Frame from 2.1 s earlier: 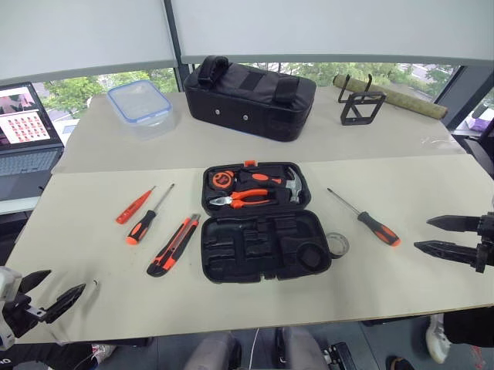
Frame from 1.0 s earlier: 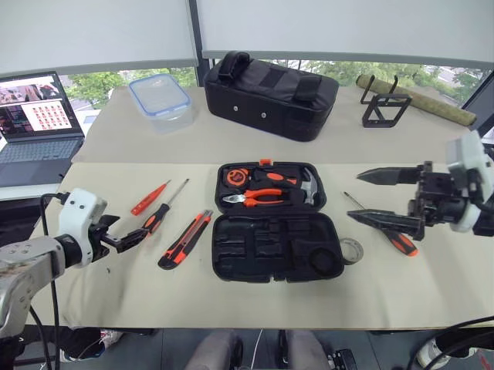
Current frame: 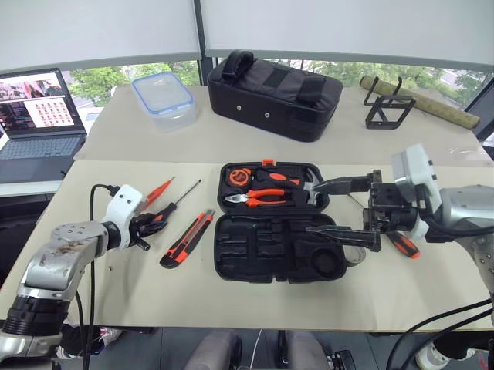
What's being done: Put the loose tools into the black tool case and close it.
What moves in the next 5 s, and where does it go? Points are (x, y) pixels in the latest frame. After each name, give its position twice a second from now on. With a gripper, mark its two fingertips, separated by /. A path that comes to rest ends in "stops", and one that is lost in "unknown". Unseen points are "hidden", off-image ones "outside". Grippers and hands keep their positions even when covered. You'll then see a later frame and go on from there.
black and orange screwdriver: (168, 210) (201, 215) (242, 219) (260, 222) (263, 223) (264, 224) (258, 224) stops
black and orange screwdriver: (387, 228) (386, 227) (385, 226) (385, 226) (387, 228) (387, 228) (382, 223) (369, 215) (301, 214) (283, 229) (281, 231)
left gripper: (161, 216)/(168, 223) (190, 218)/(195, 225) (229, 218)/(230, 226) (249, 219)/(248, 226) (259, 220)/(258, 226) (262, 215)/(262, 226) (236, 195)/(238, 230) (214, 205)/(218, 241) (208, 211)/(209, 248) (210, 208)/(211, 245) (209, 207)/(211, 243)
right gripper: (312, 188)/(306, 229) (325, 191)/(316, 229) (342, 196)/(329, 230) (350, 200)/(336, 231) (355, 205)/(339, 234) (368, 212)/(348, 236) (403, 224)/(379, 234) (384, 222)/(374, 229) (320, 212)/(318, 226) (299, 215)/(298, 230) (285, 207)/(281, 221)

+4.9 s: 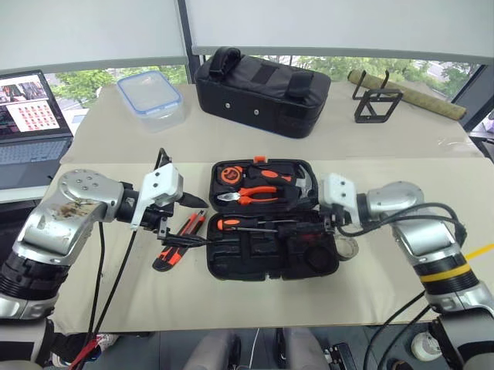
orange voltage tester pen: hidden hidden hidden (147, 195) (157, 185) (200, 196) (244, 237) stops
left gripper: (209, 207)/(211, 242) (185, 199)/(193, 229) (155, 188)/(171, 212) (132, 180)/(154, 198) (154, 180)/(165, 191) (197, 191)/(200, 200) (241, 232)/(240, 241) (246, 234)/(243, 243) (246, 231)/(243, 241) (251, 227)/(248, 236) (254, 229)/(251, 236)
right gripper: (288, 205)/(284, 229) (292, 201)/(288, 221) (300, 192)/(297, 220) (306, 183)/(303, 218) (316, 196)/(311, 231) (334, 219)/(329, 257) (333, 217)/(327, 257) (331, 215)/(323, 253) (330, 213)/(321, 249) stops

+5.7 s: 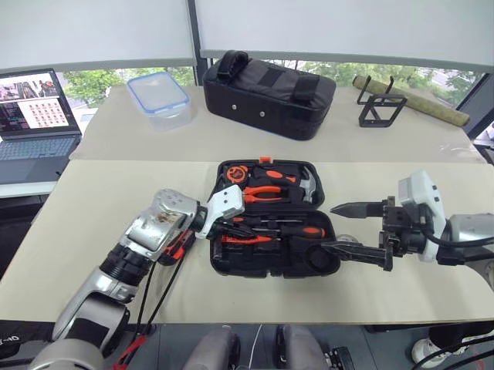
orange and black utility knife: (183, 238) (183, 238) (187, 236) (187, 236) (208, 216) (231, 216) (258, 258) stops
left gripper: (257, 232)/(255, 237) (242, 228)/(244, 235) (164, 217)/(185, 238) (175, 241)/(194, 248) (195, 217)/(204, 233) (218, 212)/(220, 233) (246, 250)/(244, 268) (249, 253)/(246, 267) (250, 253)/(248, 263) (250, 254)/(248, 260) (242, 217)/(241, 243)
right gripper: (330, 210)/(320, 245) (327, 210)/(319, 244) (318, 205)/(313, 241) (308, 215)/(305, 252) (314, 223)/(310, 260) (321, 229)/(316, 266) (331, 233)/(322, 270) (330, 232)/(321, 269) (329, 232)/(320, 267) (328, 231)/(319, 266) (337, 237)/(329, 268)

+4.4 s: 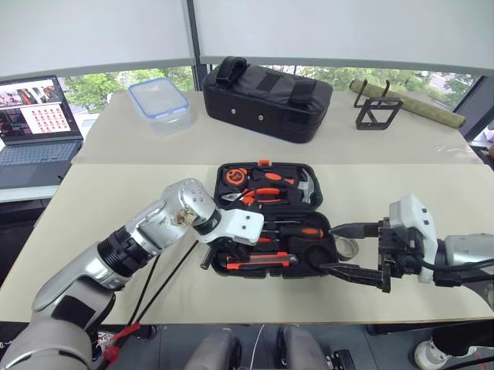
black and orange screwdriver: (259, 222) (259, 222) (259, 222) (259, 222) (259, 222) (259, 222) (259, 222) (257, 226) (255, 230) stops
black and orange screwdriver: (282, 230) (282, 230) (282, 230) (282, 230) (282, 230) (282, 230) (282, 230) (281, 235) (280, 240) stops
orange voltage tester pen: (245, 240) (245, 240) (245, 240) (245, 240) (245, 240) (245, 240) (245, 240) (245, 245) (244, 249) stops
orange and black utility knife: (256, 261) (256, 261) (256, 261) (256, 261) (256, 261) (256, 261) (256, 261) (255, 266) (254, 271) stops
roll of tape: (346, 247) (346, 246) (347, 246) (335, 247) (318, 247) (322, 257) (318, 257) (318, 263) (319, 268) stops
black plastic tool case: (271, 220) (271, 220) (271, 220) (271, 220) (271, 220) (271, 220) (271, 220) (270, 225) (270, 229) stops
left gripper: (251, 254)/(249, 260) (244, 222)/(242, 245) (236, 191)/(235, 231) (234, 200)/(232, 240) (234, 209)/(230, 250) (228, 206)/(226, 245) (209, 195)/(215, 221) (208, 217)/(212, 235) (207, 239)/(208, 248) (204, 231)/(204, 235) (218, 187)/(218, 192)
right gripper: (328, 231)/(319, 266) (336, 236)/(328, 268) (343, 244)/(337, 267) (330, 250)/(324, 260) (315, 250)/(309, 267) (325, 248)/(322, 287) (338, 202)/(333, 219) (336, 221)/(333, 233) (334, 239)/(333, 247) (332, 228)/(333, 232) (313, 183)/(314, 187)

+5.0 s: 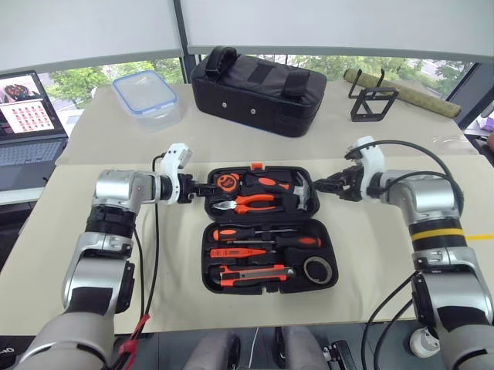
black and orange screwdriver: (252, 232) (254, 221) (257, 208) (258, 198) (255, 201) hidden hidden hidden hidden hidden hidden
black and orange screwdriver: (278, 241) (279, 230) (281, 215) (282, 204) (278, 209) hidden hidden hidden hidden hidden hidden
orange voltage tester pen: (242, 251) (244, 239) (247, 225) (249, 213) (244, 216) hidden hidden hidden hidden hidden hidden
orange and black utility knife: (252, 274) (255, 261) (258, 244) (259, 231) (252, 234) hidden hidden hidden hidden hidden hidden
roll of tape: (317, 269) (318, 256) (319, 239) (318, 226) (312, 233) hidden hidden hidden hidden hidden hidden
black plastic tool case: (267, 230) (269, 215) (272, 197) (274, 186) (272, 205) (281, 218) (285, 215) (287, 204) stops
left gripper: (218, 187)/(218, 192) (220, 175)/(219, 180) (218, 160)/(218, 165) (214, 154)/(217, 159) (201, 178)/(211, 187) (172, 187)/(186, 208) (229, 188)/(230, 192) (231, 210)/(231, 214) (249, 207)/(250, 211) (268, 204)/(268, 208) (282, 203)/(282, 207)
right gripper: (313, 183)/(314, 187) (316, 168)/(316, 173) (323, 152)/(322, 157) (330, 147)/(326, 152) (339, 182)/(326, 190) (341, 250)/(335, 276) (314, 253)/(314, 257) (318, 225)/(318, 230) (312, 228)/(311, 232) (306, 231)/(305, 235) (304, 239)/(304, 242)

